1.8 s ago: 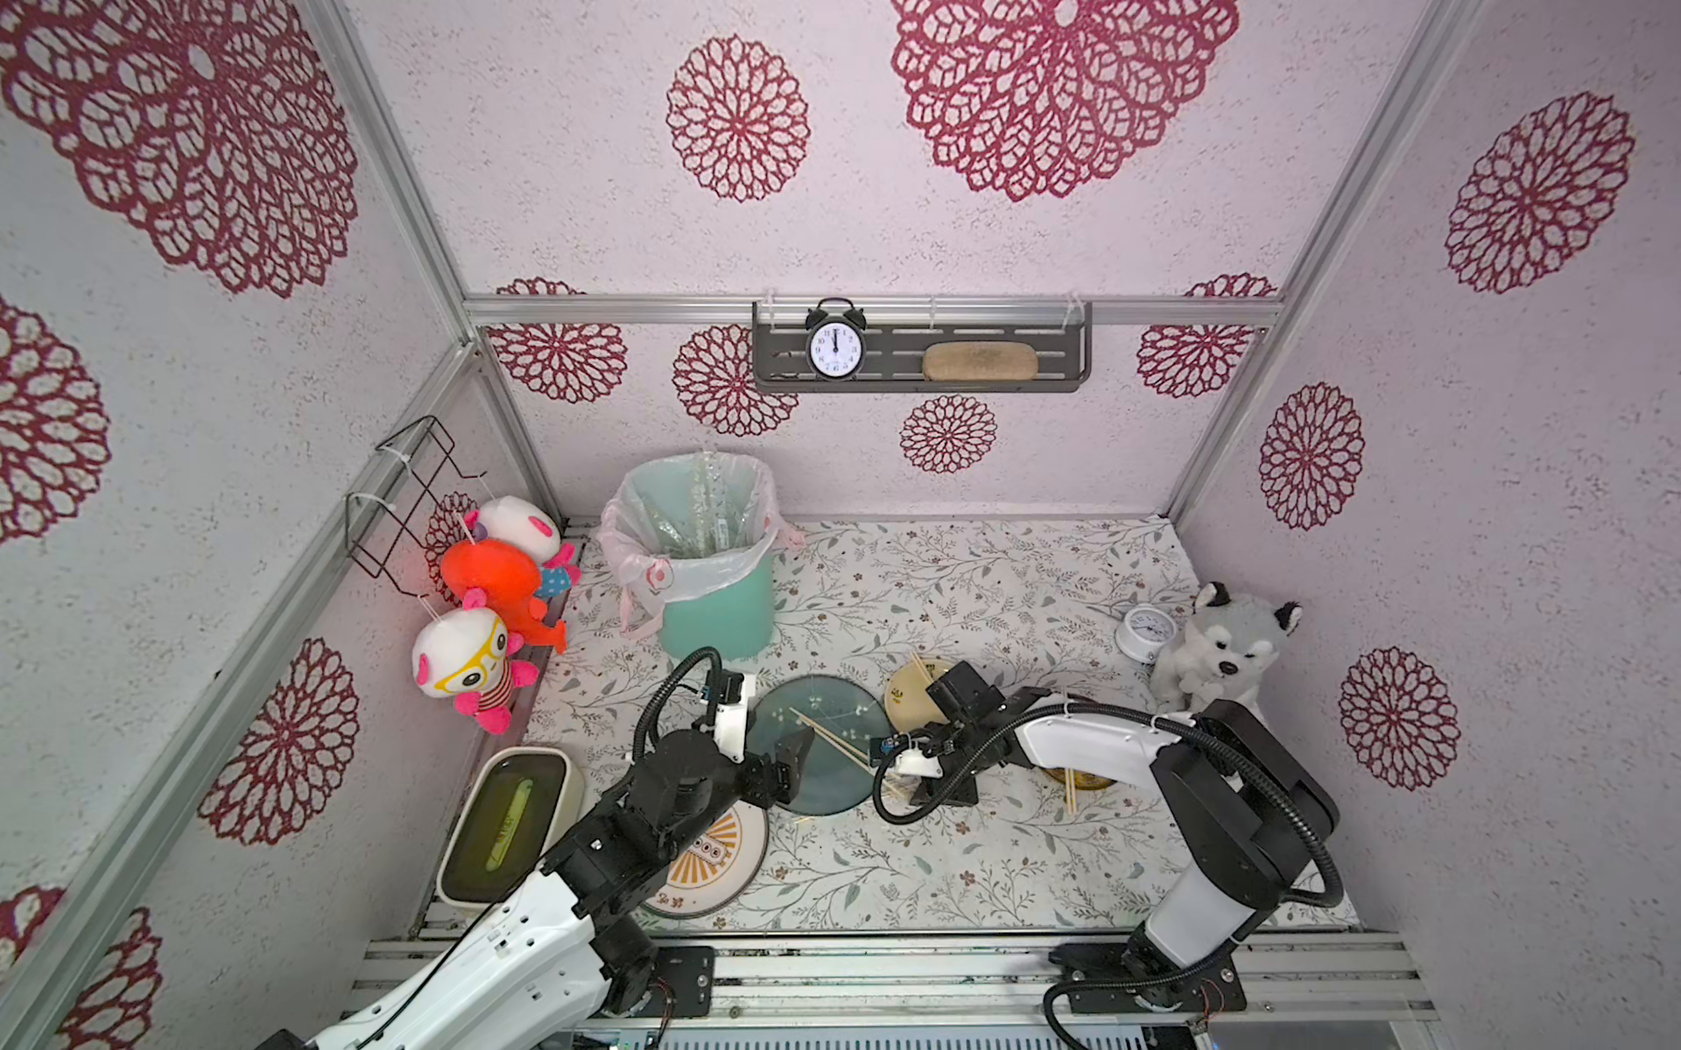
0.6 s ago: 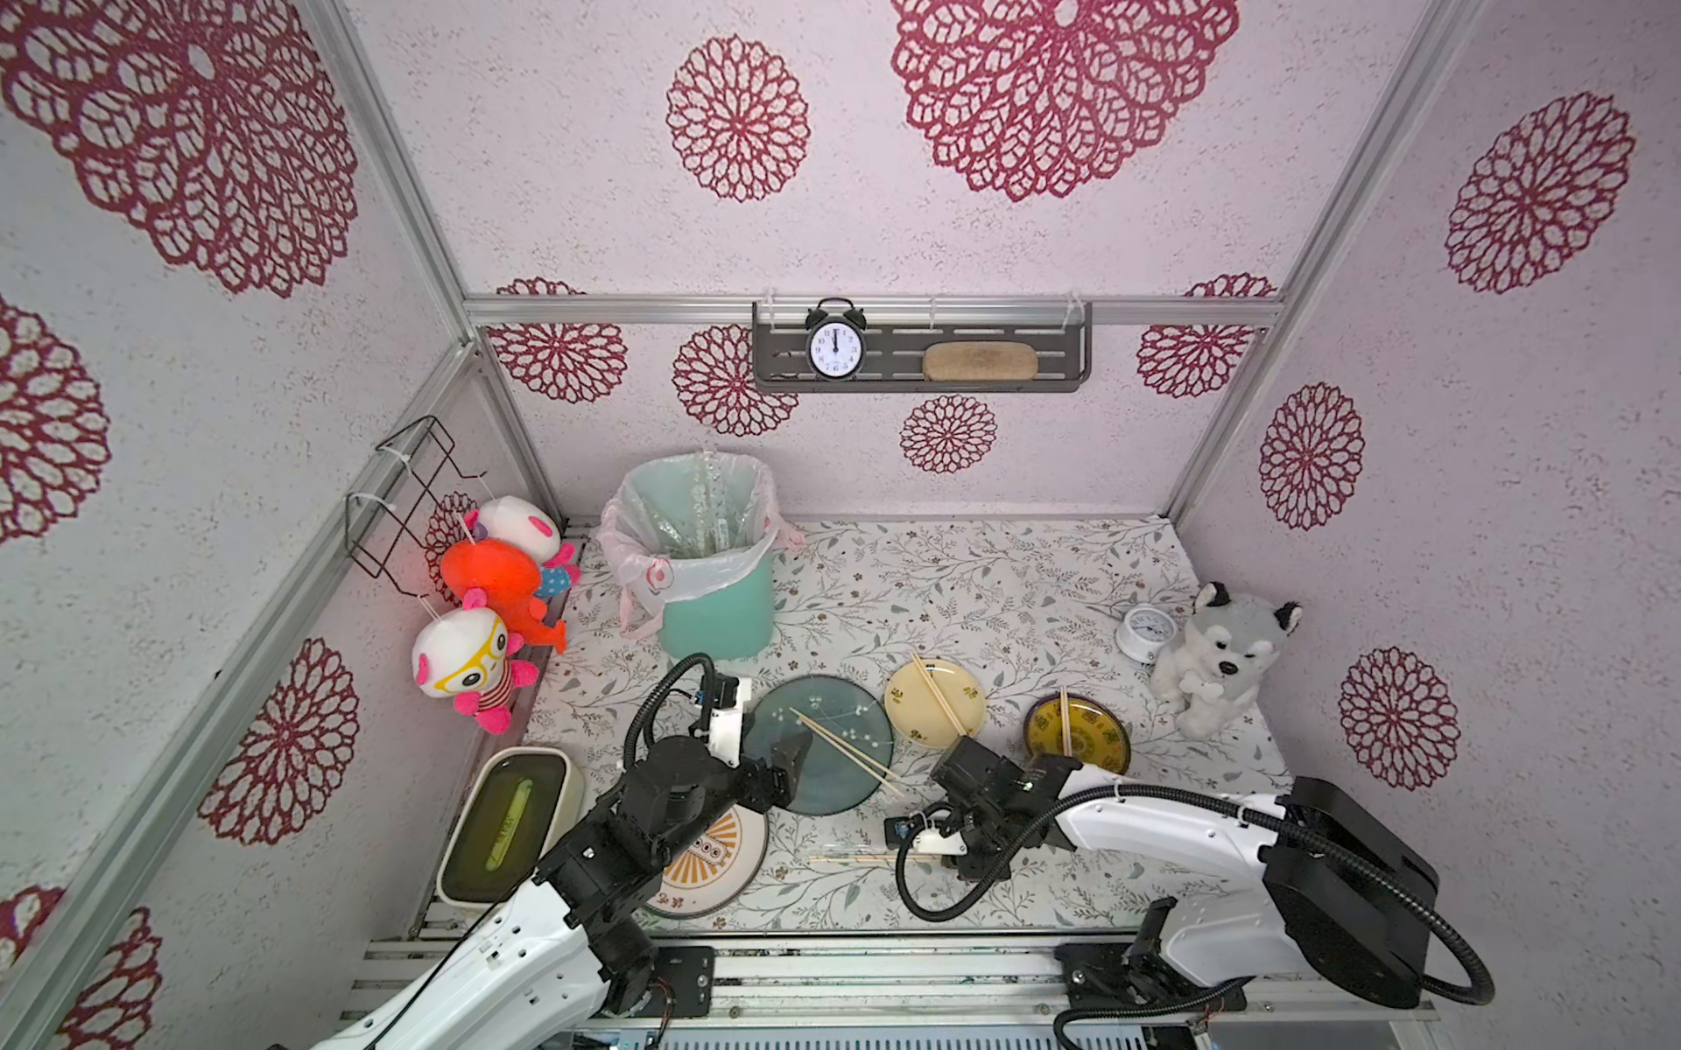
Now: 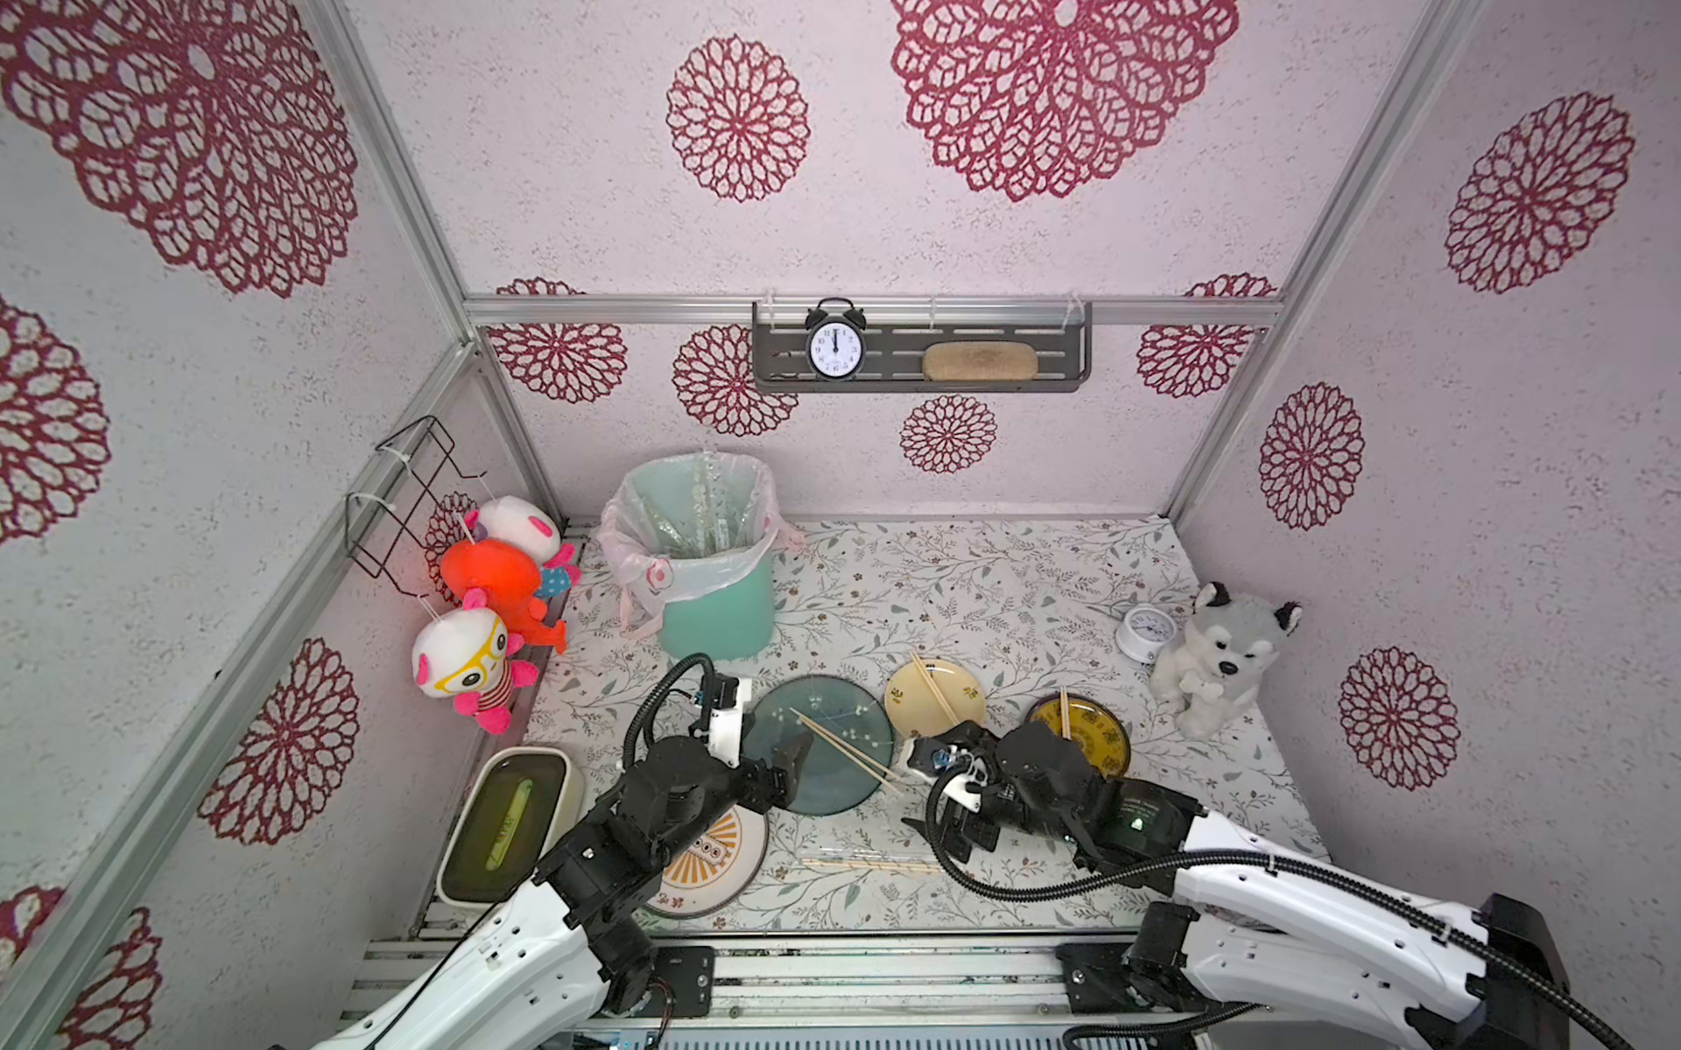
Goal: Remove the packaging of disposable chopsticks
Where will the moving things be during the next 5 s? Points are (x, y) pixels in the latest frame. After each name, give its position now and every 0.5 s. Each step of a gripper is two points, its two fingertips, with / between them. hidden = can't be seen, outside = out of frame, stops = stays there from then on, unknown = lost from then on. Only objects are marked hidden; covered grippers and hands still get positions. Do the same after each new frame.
wooden chopsticks: (872, 864) (872, 864) (872, 864) (872, 864) (872, 864) (872, 864) (872, 864) (872, 864) hidden (874, 812) (867, 796)
clear plastic chopstick wrapper: (877, 864) (877, 864) (877, 864) (877, 864) (877, 864) (877, 864) (877, 864) (877, 864) hidden (874, 812) (868, 799)
robot's left gripper: (755, 718)/(810, 736) (759, 723)/(818, 747) (763, 744)/(822, 764) (754, 736)/(813, 756) (751, 736)/(811, 756) (751, 738)/(810, 758) (745, 739)/(805, 757) (744, 738)/(804, 756) (761, 743)/(809, 765) (804, 735)/(837, 788) (848, 755)/(857, 790)
robot's right gripper: (905, 821)/(928, 748) (892, 813)/(929, 750) (881, 881)/(898, 825) (871, 882)/(878, 848) (871, 872)/(873, 863) (874, 858)/(875, 857) (883, 863)/(884, 862) (883, 862)/(883, 861) (882, 843)/(883, 842) (876, 814)/(877, 813) (875, 808)/(875, 806)

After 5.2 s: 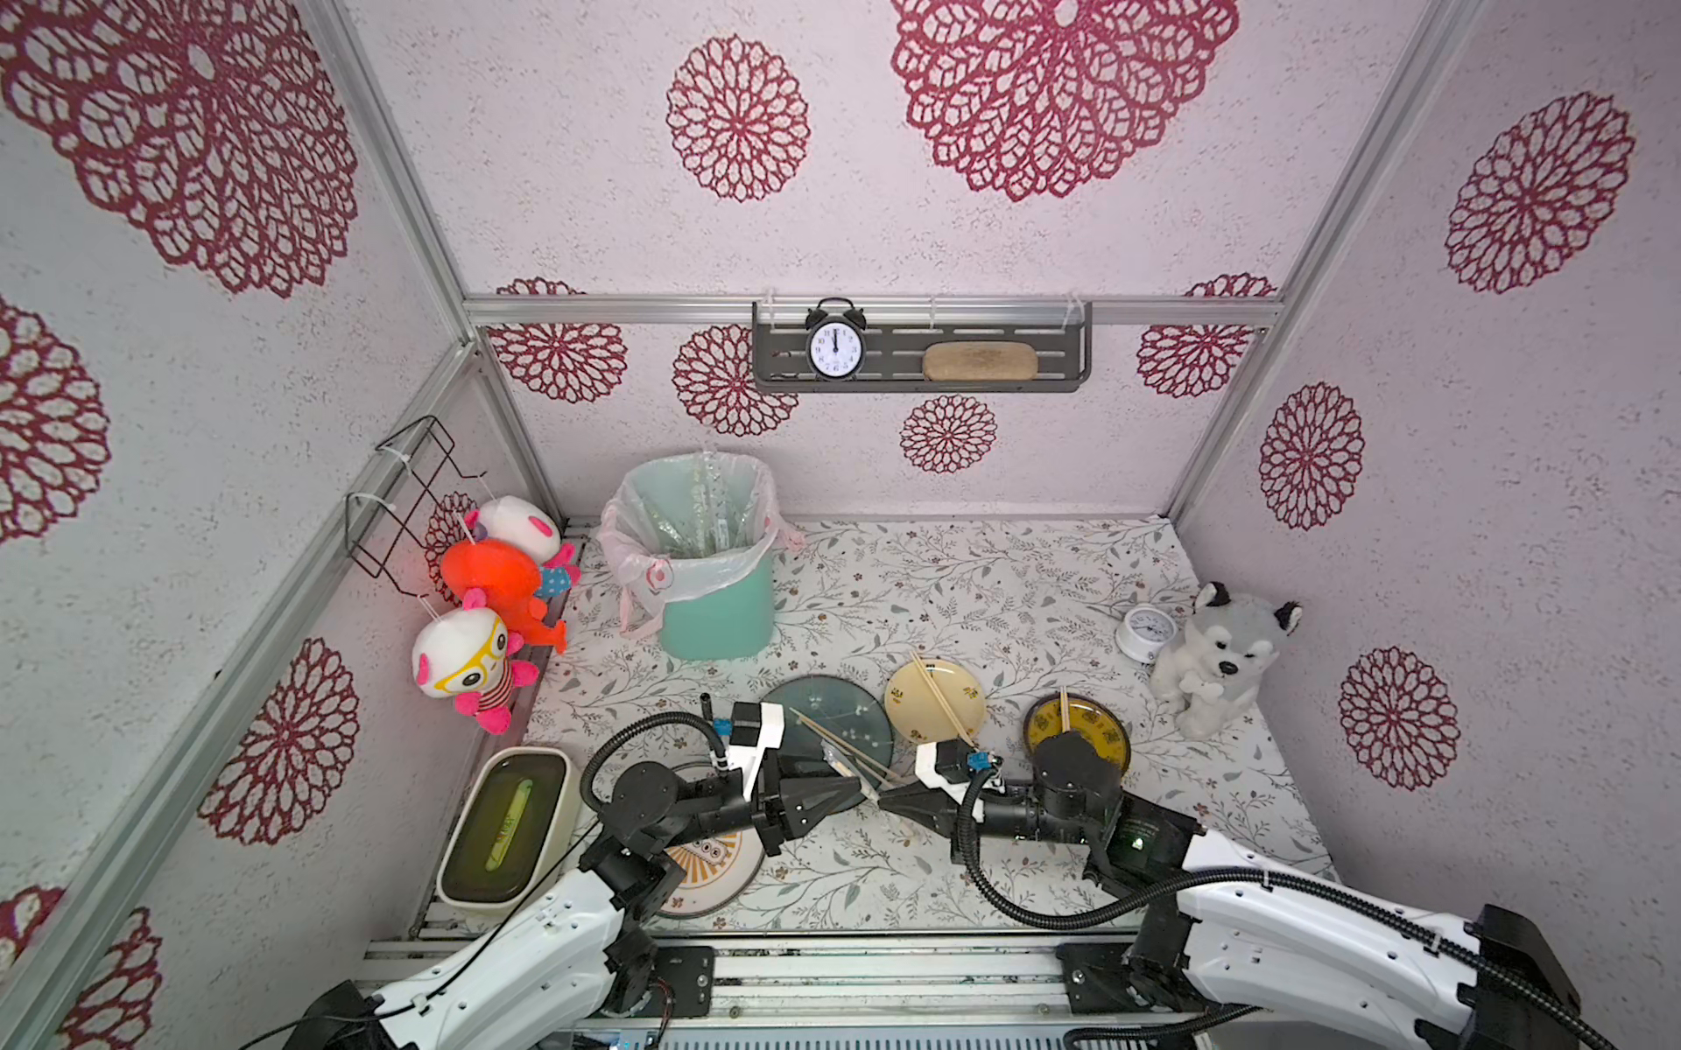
wooden chopsticks: (864, 793) (864, 799) (866, 781) (884, 763) stops
clear plastic chopstick wrapper: (867, 798) (867, 804) (871, 787) (887, 768) (890, 753) (887, 751) stops
robot's left gripper: (854, 762)/(858, 784) (869, 773)/(870, 778) (874, 759)/(874, 764) (897, 713)/(898, 717) (911, 708)/(912, 711) (906, 711)/(907, 715) (906, 712)/(908, 716) (906, 712)/(908, 716) (900, 689)/(912, 732) (894, 692)/(901, 715) (899, 725)/(901, 737)
robot's right gripper: (880, 801)/(880, 800) (874, 809)/(874, 808) (876, 834)/(892, 757) (919, 817)/(948, 754) (893, 794)/(911, 746) (894, 795)/(898, 780) (891, 800)/(893, 788) (884, 805)/(885, 801) (881, 803)/(881, 801) (882, 817)/(882, 816) (882, 817)/(882, 816)

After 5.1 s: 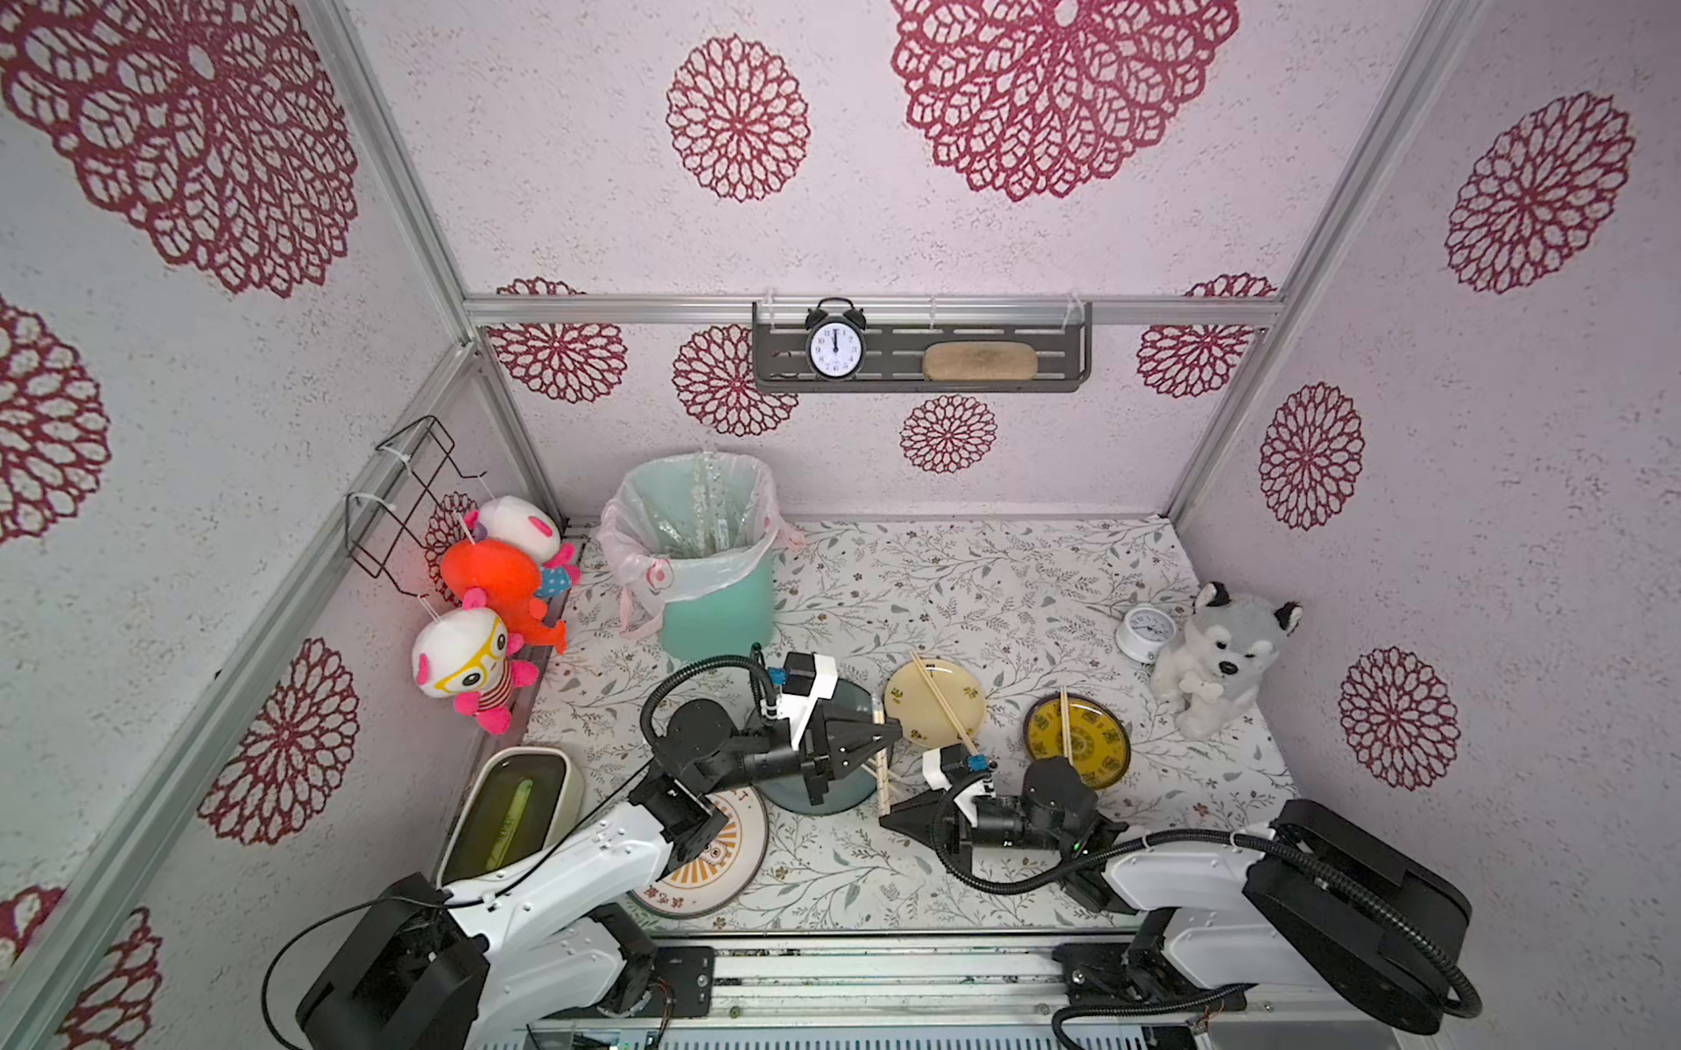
clear plastic chopstick wrapper: (880, 764) (877, 772) (893, 780) (897, 785) (892, 784) (889, 779) (889, 774) (893, 772) (895, 778) (893, 792) (882, 797)
robot's left gripper: (899, 729)/(900, 732) (894, 735)/(895, 739) (913, 744)/(914, 748) (913, 751)/(915, 755) (913, 785)/(914, 790) (899, 728)/(915, 796) (879, 703)/(901, 765) (893, 685)/(904, 717) (905, 724)/(907, 735) (910, 772)/(912, 782) (894, 791)/(896, 798)

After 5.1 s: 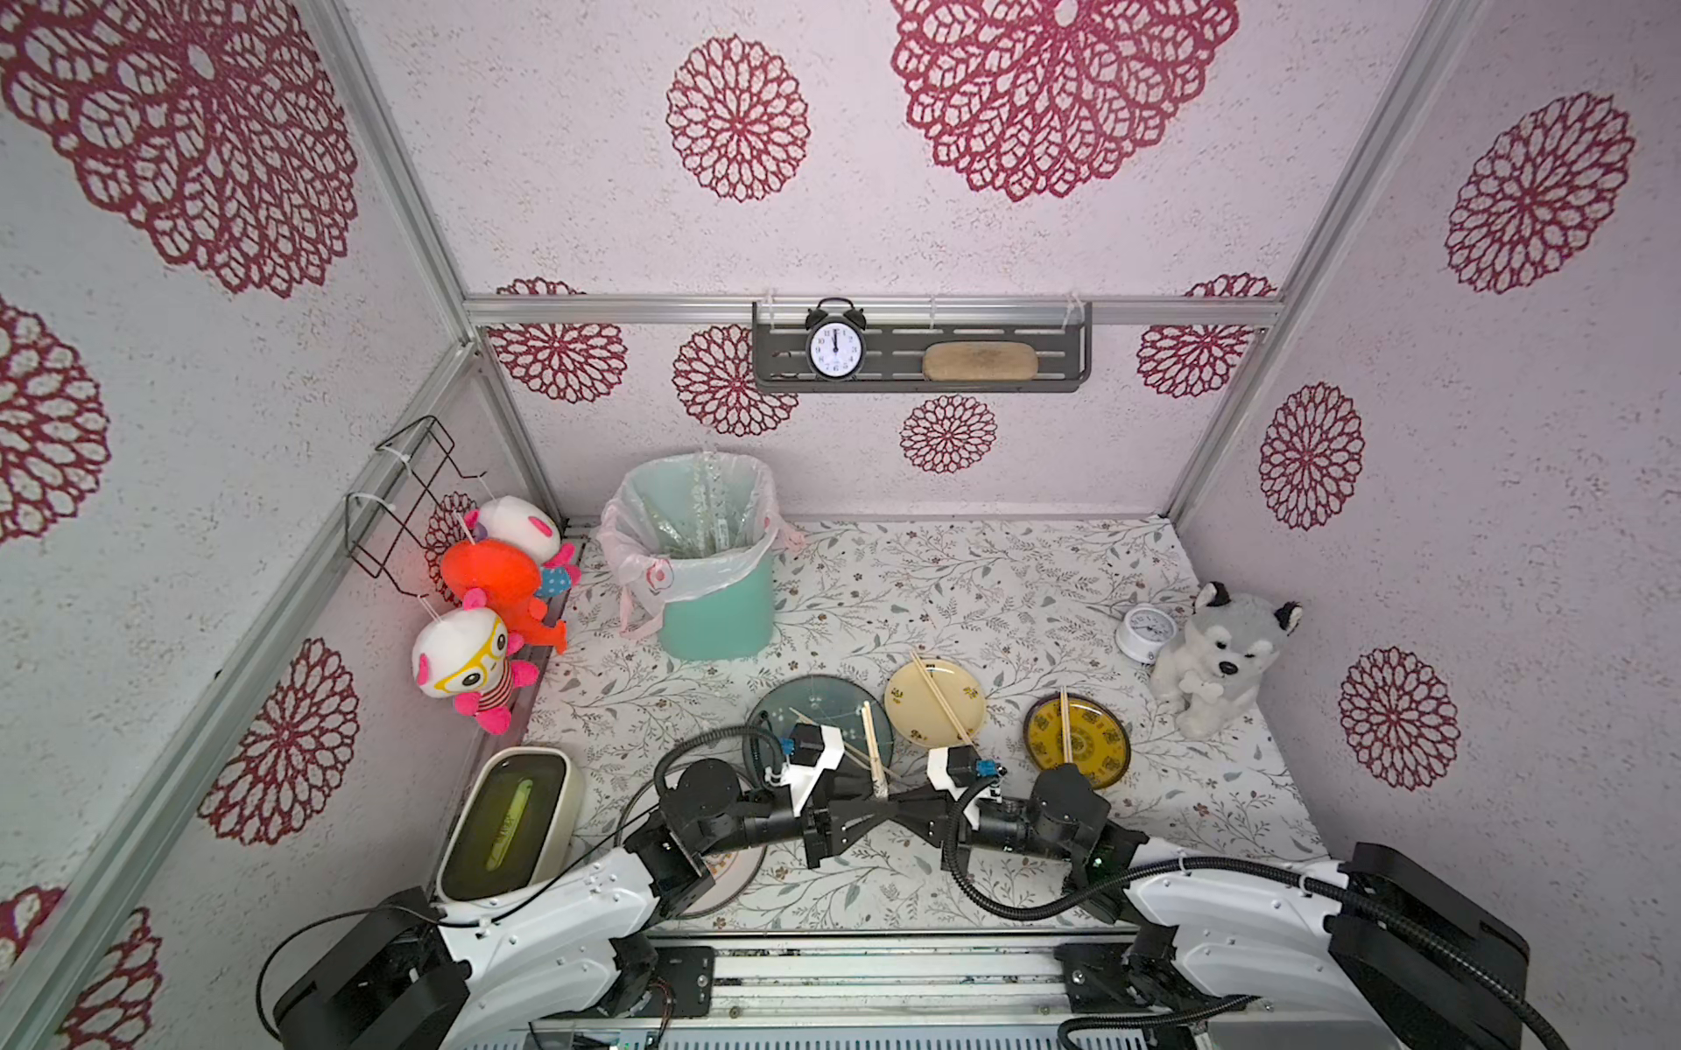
wooden chopsticks: (875, 756) (868, 754) (869, 751) (863, 755) (862, 762) (862, 766) (864, 764) (885, 748) (904, 745) (943, 690) (840, 722)
clear plastic chopstick wrapper: (880, 798) (873, 793) (872, 790) (868, 794) (866, 802) (864, 806) (864, 806) (877, 803) (890, 809) (885, 816) (743, 672)
robot's left gripper: (890, 782)/(897, 809) (866, 722)/(890, 780) (891, 757)/(893, 764) (885, 767)/(886, 771) (883, 791)/(884, 795) (881, 795)/(882, 798) (880, 790)/(882, 799) (891, 791)/(892, 795) (904, 795)/(905, 801) (891, 815)/(891, 817) (729, 635)/(731, 635)
robot's right gripper: (878, 806)/(878, 805) (871, 811)/(872, 809) (872, 809)/(873, 808) (884, 824)/(901, 750) (862, 768)/(872, 717) (857, 767)/(858, 750) (857, 764)/(857, 763) (881, 742)/(881, 741) (902, 733)/(902, 731) (945, 672)/(946, 671) (828, 692)/(829, 690)

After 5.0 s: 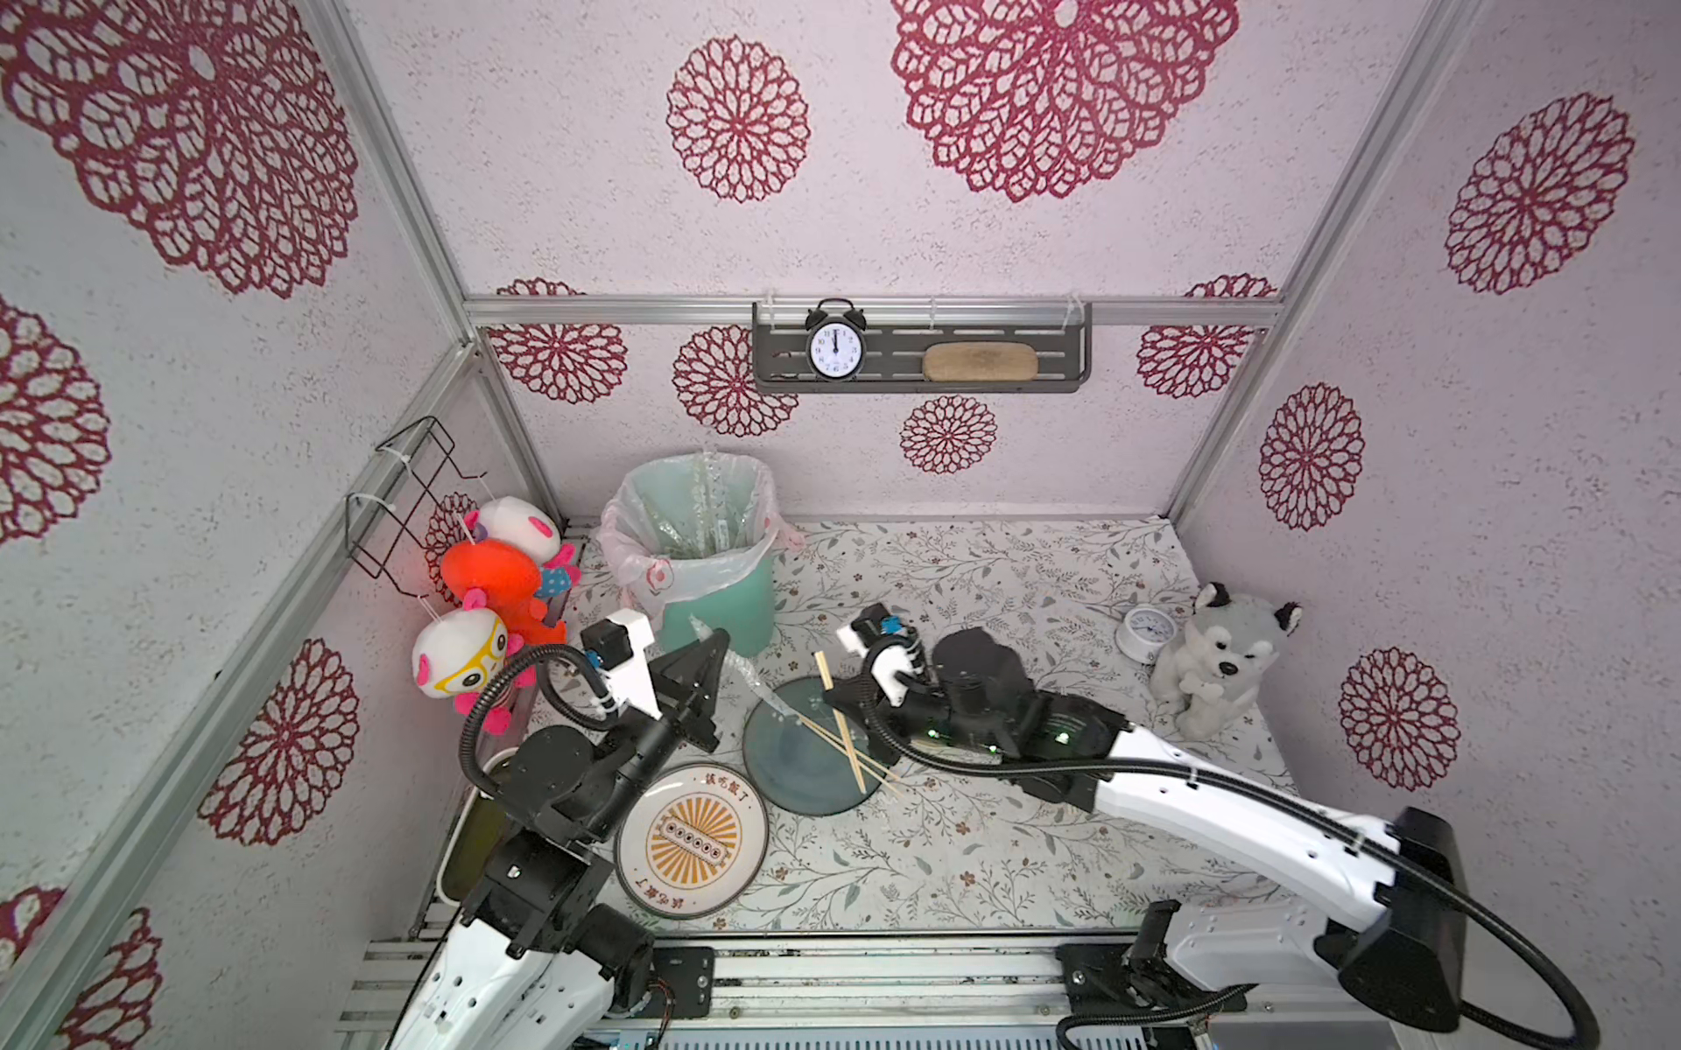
wooden chopsticks: (840, 722) (743, 795) (716, 818) (718, 823) (719, 824) (717, 824) (717, 822) (711, 824) (696, 820) stops
clear plastic chopstick wrapper: (743, 672) (688, 614) (689, 604) (701, 612) stops
robot's left gripper: (730, 635)/(731, 636) (646, 562)/(648, 561) (655, 556)/(657, 556) (667, 560)/(669, 560) (672, 562)/(674, 562) stops
robot's right gripper: (828, 691)/(830, 690) (727, 781)/(728, 779) (686, 812)/(687, 811) (687, 805)/(687, 804) (684, 807)/(685, 806) (684, 813)/(689, 803) (683, 815)/(689, 803) (692, 814)/(694, 812) (685, 799)/(687, 797) (663, 775)/(665, 773) (659, 782)/(661, 780)

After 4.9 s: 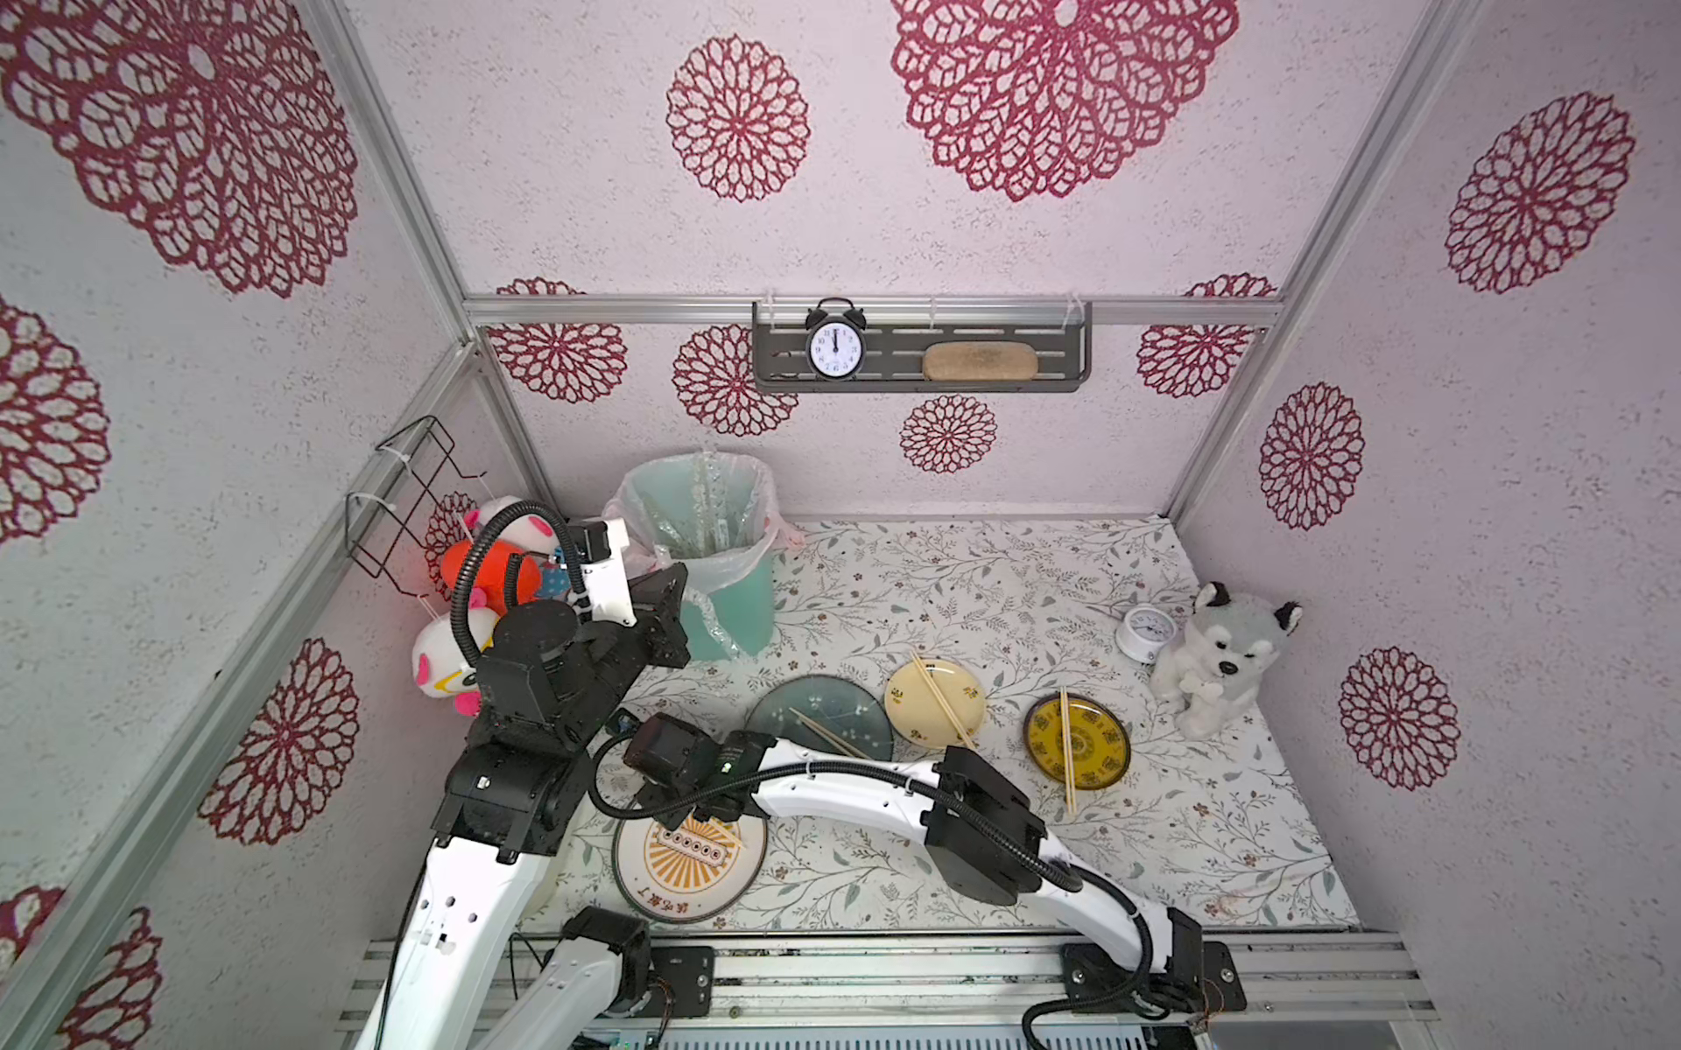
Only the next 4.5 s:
clear plastic chopstick wrapper: (707, 619) (710, 619) (709, 614) (697, 589) (699, 538) (710, 525) (721, 512) (733, 499) stops
robot's left gripper: (680, 569)/(682, 569) (682, 569)/(685, 569) (683, 569)/(686, 569) (677, 568)/(680, 568) (654, 487)/(656, 487) (673, 454)/(675, 454) (691, 509)/(710, 509) (634, 467)/(707, 463) (633, 553)/(717, 548) (623, 686)/(699, 675)
robot's right gripper: (655, 776)/(657, 774) (661, 786)/(663, 783) (661, 793)/(669, 784) (663, 802)/(682, 777) (720, 790)/(751, 752) (858, 752)/(900, 719) (866, 759)/(907, 727) (864, 761)/(908, 726) (920, 661)/(983, 640) (1068, 648)/(1138, 659)

